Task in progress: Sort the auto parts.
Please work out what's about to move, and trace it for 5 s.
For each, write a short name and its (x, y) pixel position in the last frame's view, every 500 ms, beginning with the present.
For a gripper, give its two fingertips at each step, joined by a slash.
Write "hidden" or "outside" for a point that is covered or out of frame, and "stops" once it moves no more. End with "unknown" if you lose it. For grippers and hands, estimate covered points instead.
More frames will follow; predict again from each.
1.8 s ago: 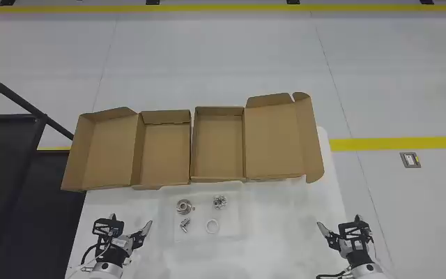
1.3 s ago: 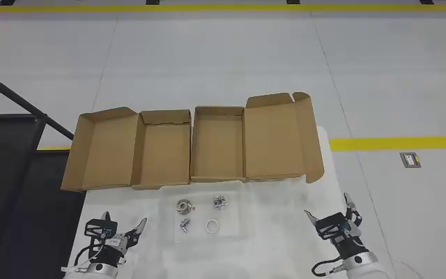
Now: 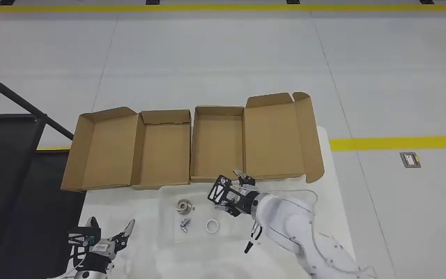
silver cylindrical gear hub: hidden (220, 202) (220, 202) (220, 202) (220, 202) hidden hidden (206, 148) (213, 144) (214, 145) (218, 150)
robot's right gripper: (218, 209)/(239, 169) (216, 212)/(234, 173) (209, 221)/(224, 182) (211, 224)/(225, 187) (214, 215)/(225, 190) (196, 189)/(203, 173) (196, 174)/(204, 158) (197, 143)/(209, 133) (208, 142)/(220, 135) (208, 142)/(220, 135) (214, 151)/(226, 144)

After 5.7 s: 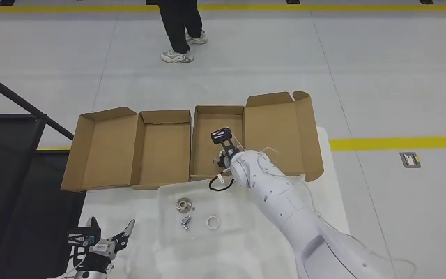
robot's right gripper: (213, 161)/(241, 150) (190, 153)/(219, 131) (188, 199)/(206, 156) (193, 219)/(203, 173) (201, 227)/(206, 196) (211, 225)/(215, 205) (212, 225)/(215, 208) (214, 218)/(216, 213) (187, 192)/(187, 192) (197, 158)/(198, 157) (206, 153)/(207, 153)

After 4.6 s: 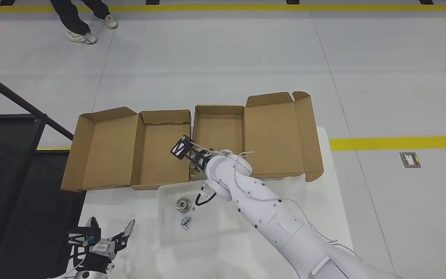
robot's left gripper: (93, 218)/(139, 221) (93, 218)/(139, 222) (93, 218)/(139, 222) (90, 215)/(136, 218) (85, 199)/(131, 215) (113, 190)/(151, 219) (140, 186)/(169, 221) (146, 185)/(173, 224) (175, 188)/(184, 237) (177, 193)/(185, 240) (181, 190)/(187, 230)
robot's right gripper: (198, 155)/(199, 155) (208, 155)/(208, 155) (197, 167)/(221, 146) (183, 157)/(211, 133) (166, 169)/(188, 133) (202, 225)/(222, 172) (228, 227)/(259, 180) (226, 231)/(255, 182) (252, 246)/(281, 198) stops

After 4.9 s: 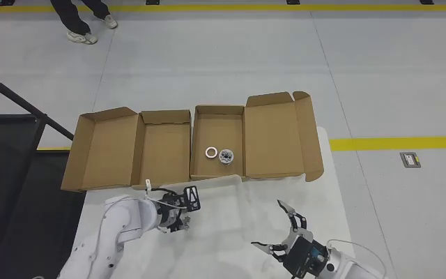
round metal flange: (183, 205) hidden (183, 205) (183, 205) (184, 205) (184, 204) (179, 193) (150, 165) (149, 153) (155, 150) (165, 151)
robot's left gripper: (182, 190)/(188, 232) (182, 195)/(186, 220) (183, 197)/(187, 214) (183, 198)/(187, 215) (184, 199)/(187, 215) (187, 203)/(188, 207) (179, 188)/(181, 192) (149, 163)/(152, 166) (144, 153)/(148, 155) (160, 145)/(163, 148) (157, 136)/(174, 150)

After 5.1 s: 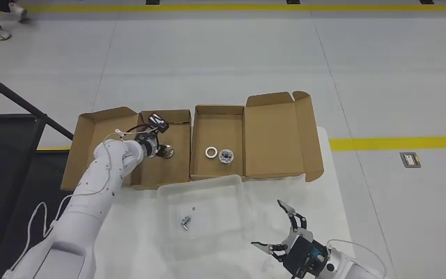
small metal elbow fitting: (185, 223) (185, 223) (185, 223) (185, 223) (185, 223) (185, 223) (187, 223) (178, 206) (168, 190) (160, 173) (155, 161)
robot's left gripper: (155, 133)/(175, 151) (164, 139)/(177, 174) (178, 176)/(189, 218) (178, 189)/(193, 230) (170, 199)/(194, 232) (175, 203)/(194, 227) (180, 208)/(192, 222) (187, 213)/(190, 217) (186, 203)/(187, 204) (151, 159)/(153, 160) (153, 153)/(154, 153)

